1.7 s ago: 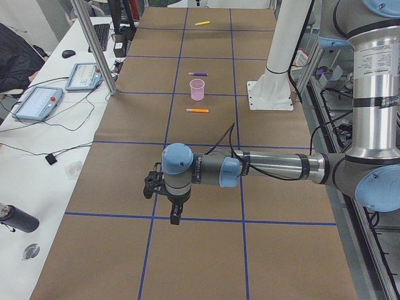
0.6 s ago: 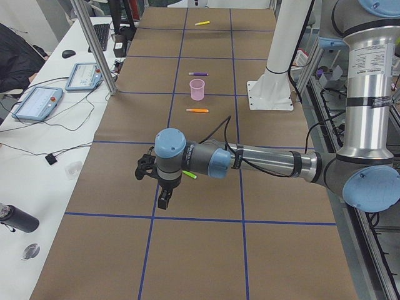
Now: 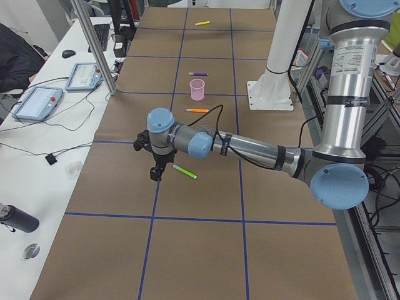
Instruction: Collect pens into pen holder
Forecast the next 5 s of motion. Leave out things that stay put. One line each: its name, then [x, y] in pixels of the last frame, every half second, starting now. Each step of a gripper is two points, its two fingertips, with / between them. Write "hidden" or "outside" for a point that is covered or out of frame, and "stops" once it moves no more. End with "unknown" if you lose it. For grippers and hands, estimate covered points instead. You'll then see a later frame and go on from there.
green pen: [185, 172] [185, 172] [185, 172] [185, 172] [185, 172] [185, 172] [186, 171] [186, 171] [182, 161] [174, 142] [167, 122]
robot's left gripper: [159, 178]/[171, 162] [168, 174]/[176, 158] [169, 171]/[177, 156] [173, 172]/[180, 158] [175, 174]/[182, 160] [178, 174]/[184, 162] [179, 174]/[184, 165] [181, 174]/[185, 166] [182, 170]/[183, 167] [167, 141]/[169, 139] [149, 104]/[150, 102]
robot's right gripper: [194, 7]/[194, 2] [193, 9]/[193, 4] [193, 9]/[193, 5] [193, 9]/[193, 5] [193, 10]/[193, 5] [193, 10]/[193, 6] [193, 10]/[193, 6] [193, 11]/[192, 6] [193, 11]/[192, 7] [193, 12]/[193, 8] [193, 15]/[192, 11]

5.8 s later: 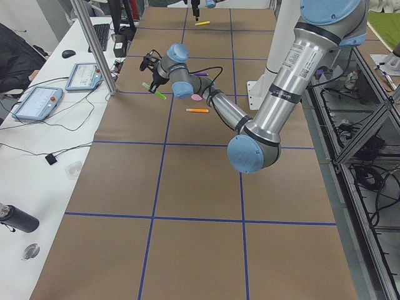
green pen: [154, 91] [154, 91] [154, 91] [155, 89] [159, 83] [162, 77] [169, 74] [180, 73] [191, 73] [193, 78] [195, 83]
yellow pen: [202, 23] [202, 23] [202, 23] [201, 23] [199, 21] [196, 20] [193, 18] [188, 15] [183, 12] [181, 9] [180, 6]
robot's left gripper: [150, 91]/[151, 89] [150, 91]/[152, 89] [150, 91]/[152, 89] [150, 91]/[152, 89] [150, 91]/[152, 89] [152, 80]/[154, 78] [175, 71]/[177, 68] [188, 71]/[189, 69] [187, 73]/[189, 71] [189, 77]/[190, 75] [190, 82]/[197, 71]
robot's right gripper: [197, 23]/[195, 18] [200, 25]/[197, 21] [201, 26]/[199, 23] [201, 27]/[199, 24] [201, 27]/[200, 26] [197, 26]/[197, 25] [190, 20]/[189, 19] [184, 16]/[183, 15] [181, 15]/[181, 14] [178, 13]/[178, 13] [175, 7]/[174, 7]

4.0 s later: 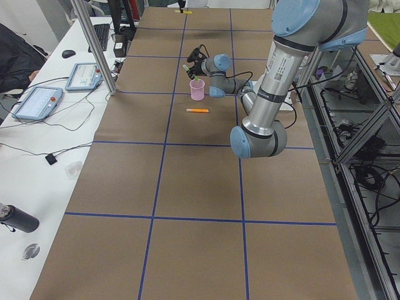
green pen: [191, 73] [193, 78] [195, 83] [197, 88] hidden hidden hidden hidden hidden hidden hidden
yellow pen: [183, 12] [181, 9] [180, 6] [178, 3] [178, 15] [178, 28] [182, 39] [183, 42] stops
robot's left gripper: [187, 73]/[189, 71] [189, 77]/[190, 75] [190, 82]/[197, 71] [185, 93]/[191, 80] [187, 102]/[190, 90] [191, 106]/[192, 95] [194, 111]/[195, 101] [194, 114]/[195, 105] [194, 113]/[195, 107] stops
robot's right gripper: [181, 15]/[181, 14] [178, 13]/[178, 13] [175, 7]/[174, 7] [174, 5]/[173, 5] [173, 17]/[172, 17] [175, 29]/[175, 28] [179, 40]/[178, 39] [181, 44]/[180, 44] stops

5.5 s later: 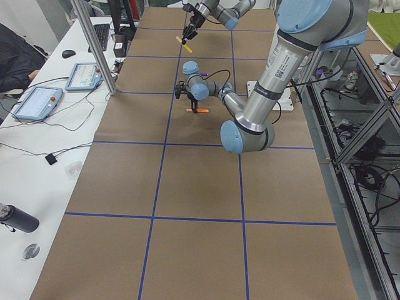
yellow pen: [184, 44] [184, 44] [184, 44] [183, 44] [183, 44] hidden hidden hidden hidden [196, 88] [196, 88]
orange pen: [198, 111] [198, 111] [193, 105] [187, 99] [179, 94] [169, 91] [166, 91] [164, 88] [162, 85] [166, 80] [178, 72]
robot's left gripper: [196, 113]/[196, 109] [196, 113]/[196, 109] [196, 113]/[196, 110] [192, 106]/[193, 104] [174, 95]/[174, 93] [166, 93]/[167, 90] [164, 94]/[164, 92] [163, 96]/[164, 94] [162, 92]/[162, 90] [158, 79]/[159, 77] [174, 72]/[176, 69]
robot's right gripper: [182, 45]/[180, 44] [182, 45]/[180, 44] [182, 45]/[180, 44] [182, 44]/[180, 44] [179, 47]/[178, 46] [181, 62]/[180, 61] [185, 75]/[184, 74] [192, 80]/[190, 78] [196, 73]/[191, 68] [191, 59]/[190, 53] [191, 63]/[193, 56]

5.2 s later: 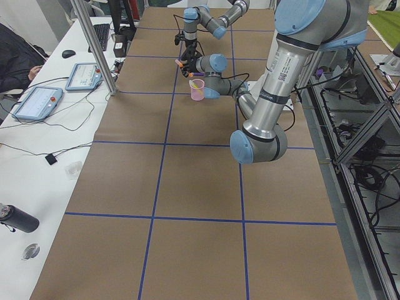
orange pen: [184, 68] [186, 71] [187, 73] [189, 76] [192, 80] [194, 84] stops
robot's left gripper: [180, 69]/[182, 67] [183, 69]/[185, 67] [184, 71]/[185, 69] [187, 76]/[189, 74] [190, 78]/[192, 76] [189, 79]/[195, 70] [189, 74]/[196, 63] [183, 74]/[191, 62] [179, 75]/[187, 63] [179, 76]/[186, 64] [170, 81]/[178, 69]
robot's right gripper: [191, 66]/[193, 59] [190, 73]/[193, 66] [193, 76]/[195, 69] [193, 77]/[195, 70] [193, 77]/[195, 70] [194, 77]/[195, 71] [194, 78]/[196, 71] [195, 78]/[196, 72] [195, 78]/[196, 73] [196, 77]/[196, 75] [194, 73]/[194, 72]

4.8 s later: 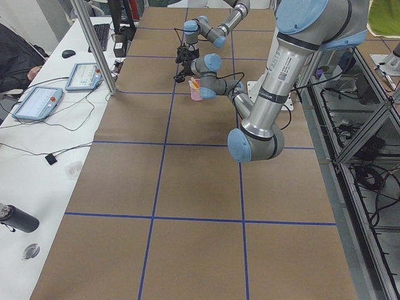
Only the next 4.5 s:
purple pen: hidden [191, 65] [192, 67] [192, 70] [193, 74] [194, 79] [196, 84] stops
robot's left gripper: [175, 78]/[183, 66] [158, 94]/[165, 81] [148, 121]/[156, 108] [147, 135]/[155, 122] [147, 138]/[155, 125] [148, 140]/[155, 127] [148, 141]/[155, 128] [144, 145]/[151, 131] [142, 154]/[148, 140] [149, 183]/[156, 168]
robot's right gripper: [196, 76]/[196, 74] [189, 68]/[189, 67] [179, 63]/[179, 62] [185, 67]/[184, 67] [191, 74]/[190, 74] [192, 79]/[191, 78] [196, 78]/[191, 75] [193, 61]/[187, 57] [183, 37]/[182, 33] [177, 28]/[179, 22]

